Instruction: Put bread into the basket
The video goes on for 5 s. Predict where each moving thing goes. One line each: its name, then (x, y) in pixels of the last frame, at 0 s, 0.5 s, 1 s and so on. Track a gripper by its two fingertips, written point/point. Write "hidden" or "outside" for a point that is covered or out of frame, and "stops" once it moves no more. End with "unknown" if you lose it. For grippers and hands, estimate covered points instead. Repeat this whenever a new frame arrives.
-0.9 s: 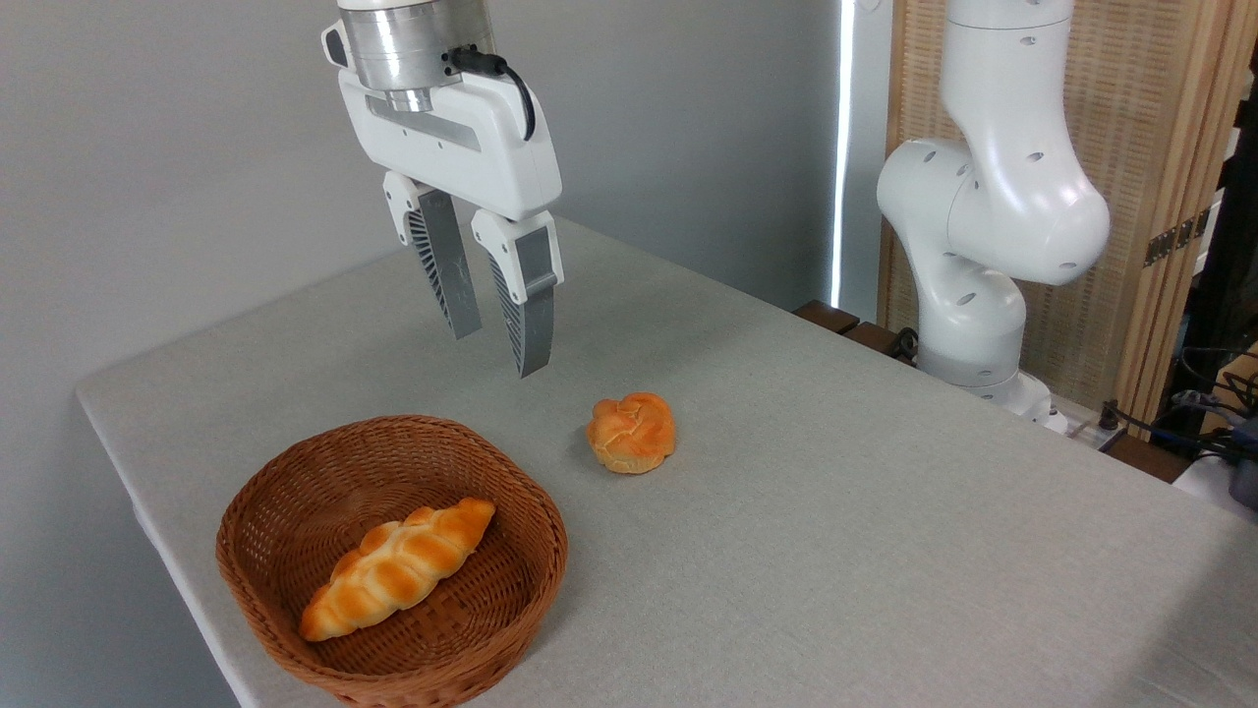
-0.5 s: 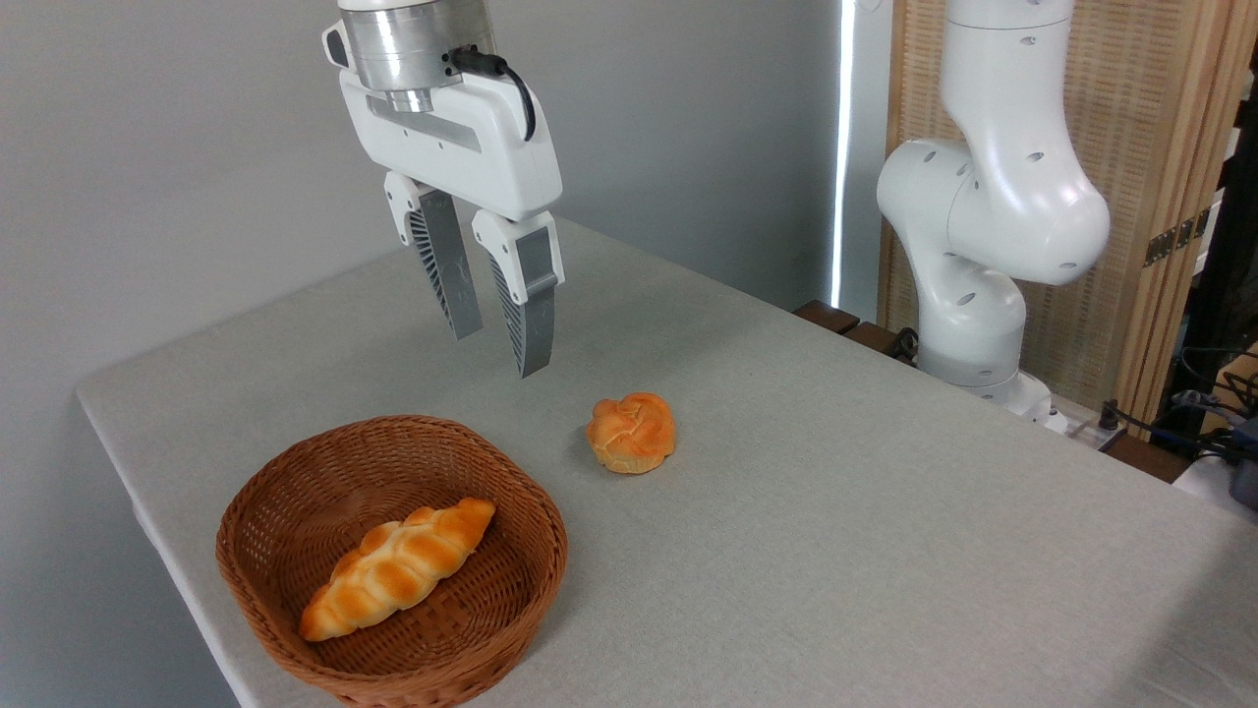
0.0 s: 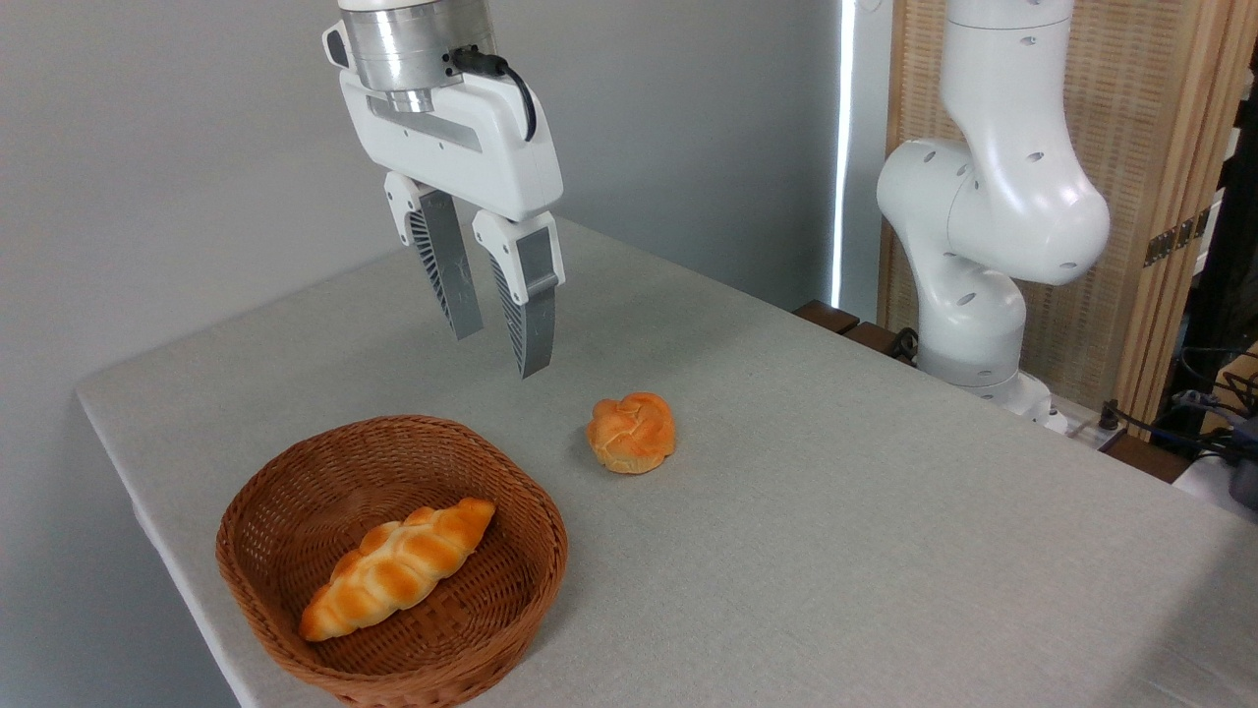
robot gripper: (468, 334)/(533, 374) (472, 338)/(539, 376) (508, 348)/(569, 388) (543, 358)/(599, 400) (577, 369)/(628, 412) (598, 381)/(649, 425) (608, 387)/(657, 434) (611, 397)/(658, 441) (614, 407)/(660, 448) stops

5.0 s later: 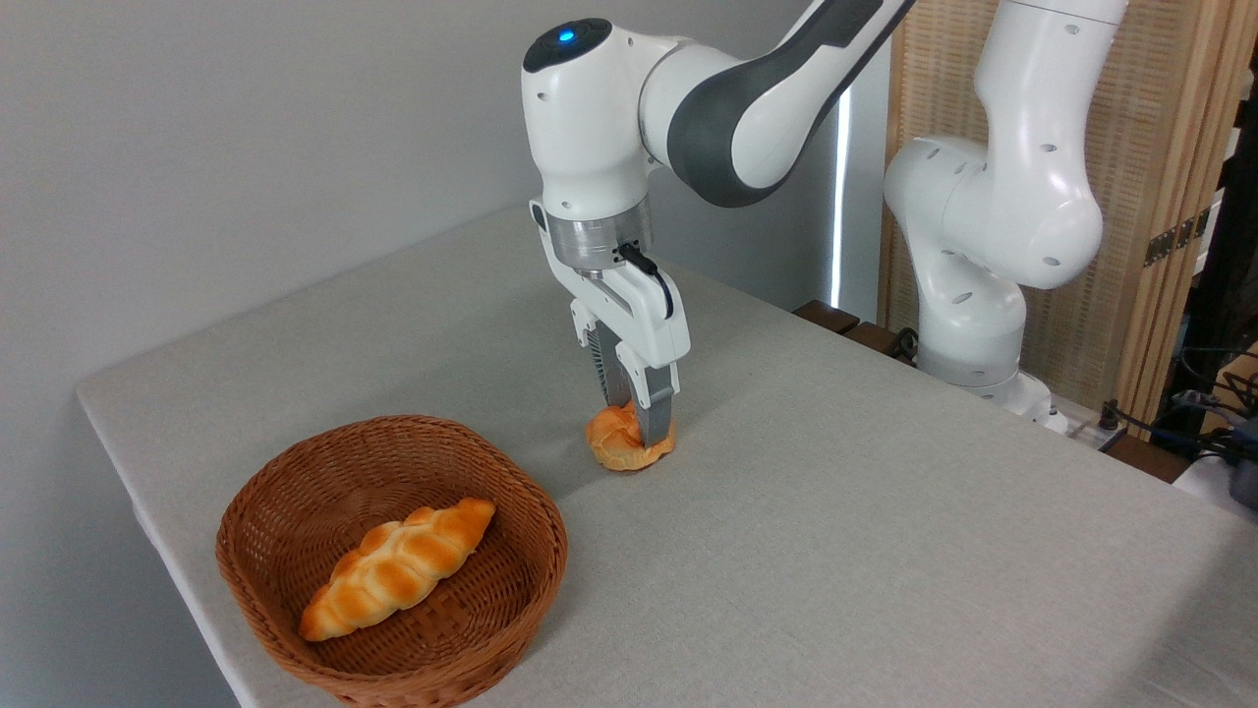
round bread roll: (631, 433) (623, 429) (539, 386) (436, 396) (354, 433) (324, 451) (323, 453) (322, 454) (335, 492) (342, 515) (342, 515)
robot gripper: (619, 415)/(653, 442) (616, 412)/(641, 434) (538, 367)/(563, 389) (434, 373)/(461, 396) (352, 410)/(381, 435) (320, 426)/(355, 458) (316, 425)/(360, 464) (312, 423)/(362, 468) (311, 409)/(371, 463) (355, 393)/(423, 447) (466, 374)/(537, 413)

